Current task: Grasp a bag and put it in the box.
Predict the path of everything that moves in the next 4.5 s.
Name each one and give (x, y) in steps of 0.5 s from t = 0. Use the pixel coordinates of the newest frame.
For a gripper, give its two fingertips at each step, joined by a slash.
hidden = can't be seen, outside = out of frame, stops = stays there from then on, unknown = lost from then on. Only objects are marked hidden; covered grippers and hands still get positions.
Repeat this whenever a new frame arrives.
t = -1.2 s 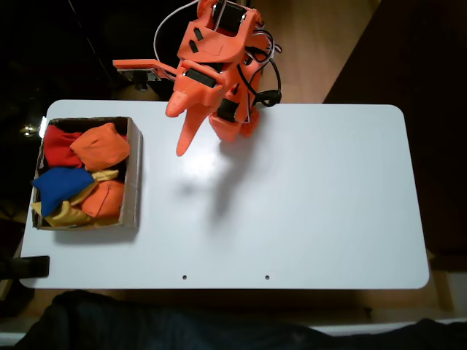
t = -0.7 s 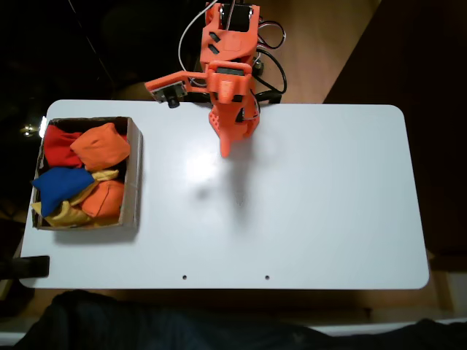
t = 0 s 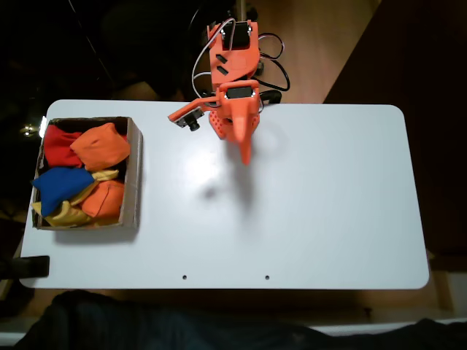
gripper: (246, 162)/(238, 164) (242, 178)/(237, 186) (237, 183)/(236, 184) (234, 182)/(234, 182) (236, 178)/(236, 178) stops

